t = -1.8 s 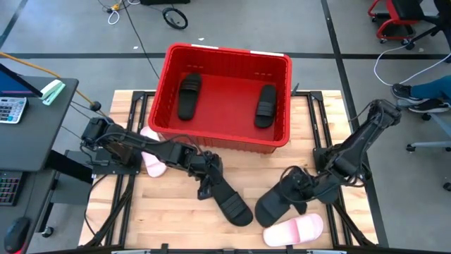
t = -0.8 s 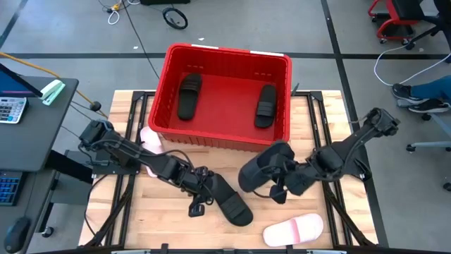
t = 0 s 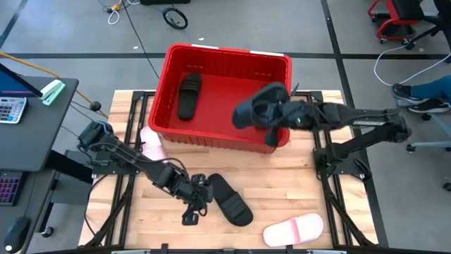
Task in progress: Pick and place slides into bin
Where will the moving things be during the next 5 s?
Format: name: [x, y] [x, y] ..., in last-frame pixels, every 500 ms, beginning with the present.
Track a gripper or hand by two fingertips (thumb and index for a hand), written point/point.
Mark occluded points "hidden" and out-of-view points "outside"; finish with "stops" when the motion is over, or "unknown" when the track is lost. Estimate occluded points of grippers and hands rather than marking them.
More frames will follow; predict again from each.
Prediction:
black slide sandal: [260, 106] [256, 80] [251, 88] [247, 96] [246, 100] [245, 103] stops
robot's left gripper: [207, 207]/[207, 209] [211, 191]/[211, 191] [208, 178]/[208, 179] [205, 175]/[205, 176] [205, 175]/[205, 176] [205, 175]/[205, 176] [205, 183]/[205, 185] [220, 197]/[219, 206] [223, 201]/[223, 210] [224, 203]/[224, 212] [228, 205]/[227, 212]
robot's right gripper: [255, 116]/[255, 116] [250, 88]/[250, 88] [239, 90]/[239, 90] [242, 102]/[242, 102] [244, 100]/[245, 97] [246, 91]/[248, 87] [249, 99]/[252, 95] [246, 138]/[246, 131] [248, 153]/[248, 146] [247, 148]/[248, 141] [247, 148]/[248, 140]

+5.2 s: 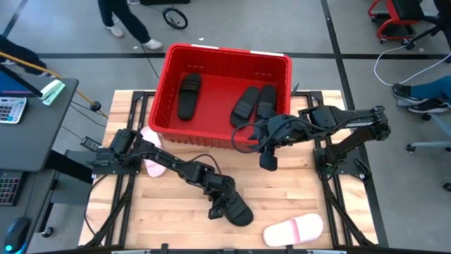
black slide sandal: [230, 200] [222, 193] [215, 187] [207, 161] [200, 121] [197, 92] [198, 84] [200, 83] [201, 87] [201, 92] [201, 92]
operator's hand: outside outside outside outside outside outside outside outside [165, 250]/[162, 240] [174, 247]/[172, 235] [178, 245]/[175, 229]
robot's left gripper: [228, 206]/[227, 211] [221, 217]/[221, 217] [213, 216]/[213, 217] [208, 178]/[208, 179] [212, 139]/[212, 140] [207, 108]/[207, 108] [199, 99]/[199, 99] [196, 95]/[196, 96] [196, 100]/[196, 100] [198, 107]/[198, 107] [199, 103]/[199, 106]
robot's right gripper: [247, 148]/[248, 140] [247, 148]/[248, 140] [248, 148]/[249, 141] [249, 148]/[249, 141] [249, 144]/[251, 137] [257, 142]/[260, 135] [257, 139]/[260, 132] [257, 138]/[260, 132] [257, 137]/[260, 130] [257, 135]/[260, 129] [257, 132]/[261, 126]

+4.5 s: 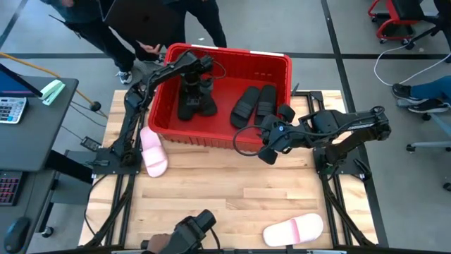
operator's hand: [174, 247]/[172, 235] [178, 245]/[175, 229] [181, 242]/[177, 223] [181, 243]/[176, 224] [179, 246]/[174, 229] [176, 249]/[171, 234] [179, 249]/[176, 234] outside outside outside outside
robot's left gripper: [198, 107]/[198, 107] [199, 103]/[199, 106] [199, 98]/[199, 106] [196, 93]/[197, 103] [196, 92]/[197, 102] [195, 87]/[197, 96] [203, 87]/[205, 96] [203, 93]/[206, 103] [189, 127]/[193, 137] [168, 165]/[172, 176] [154, 173]/[158, 182]
robot's right gripper: [257, 135]/[260, 129] [257, 132]/[261, 126] [257, 132]/[261, 126] [259, 107]/[264, 102] [253, 109]/[259, 102] [252, 111]/[257, 105] [250, 115]/[255, 108] [250, 115]/[255, 109] [250, 116]/[255, 110] [250, 125]/[255, 119] [246, 147]/[249, 140]

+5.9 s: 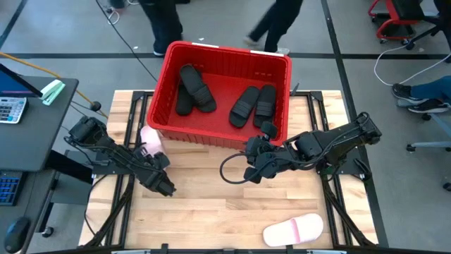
pink slide sandal: [154, 150] [154, 148] [154, 146] [156, 147] [164, 155] [174, 169] stops
robot's left gripper: [149, 161]/[153, 166] [151, 156]/[154, 160] [150, 152]/[152, 154] [152, 156]/[152, 156] [162, 166]/[162, 166] [172, 169]/[172, 169] [170, 172]/[171, 177] [176, 175]/[180, 186] [169, 164]/[171, 171] [166, 157]/[168, 165] [168, 161]/[170, 168]

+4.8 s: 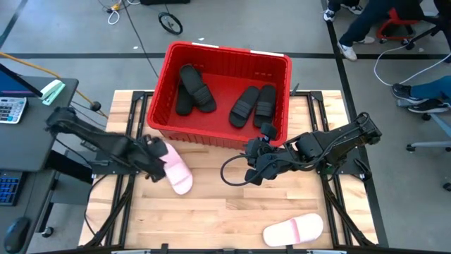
pink slide sandal: [175, 169] [175, 169] [175, 169] [175, 169] [176, 169] [181, 172] [186, 175] [192, 176] [199, 176] [205, 160] [210, 132]
robot's left gripper: [163, 155]/[166, 163] [165, 162]/[167, 169] [167, 166]/[170, 172] [168, 167]/[171, 172] [173, 170]/[176, 175] [180, 176]/[180, 176] [182, 174]/[184, 178] [188, 178]/[190, 182] [194, 181]/[194, 181] [208, 177]/[208, 177] [212, 125]/[212, 125]

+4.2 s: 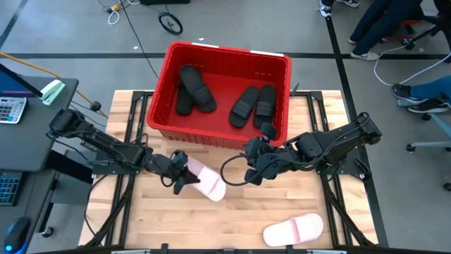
pink slide sandal: [202, 176] [207, 149] [212, 121] [217, 99] [220, 99] [222, 99] [224, 102] [225, 108] stops
pink slide sandal: [294, 230] [294, 230] [294, 230] [294, 230] [294, 230] [294, 230] [294, 230] [294, 230] [294, 230] [292, 230] [283, 229]
robot's left gripper: [200, 181]/[200, 181] [211, 159]/[211, 160] [214, 111]/[214, 111] [222, 104]/[222, 105] [223, 103]/[224, 104] [224, 96]/[229, 100] [208, 94]/[214, 100] [212, 94]/[217, 101] [228, 75]/[232, 82] [235, 85]/[237, 94] [234, 85]/[237, 93]
robot's right gripper: [241, 154]/[243, 146] [241, 154]/[243, 146] [241, 151]/[244, 144] [242, 151]/[245, 144] [243, 152]/[246, 145] [243, 152]/[246, 145] [243, 154]/[246, 148] [265, 192]/[269, 187] [296, 219]/[302, 218] [295, 225]/[300, 224] [268, 214]/[271, 212]

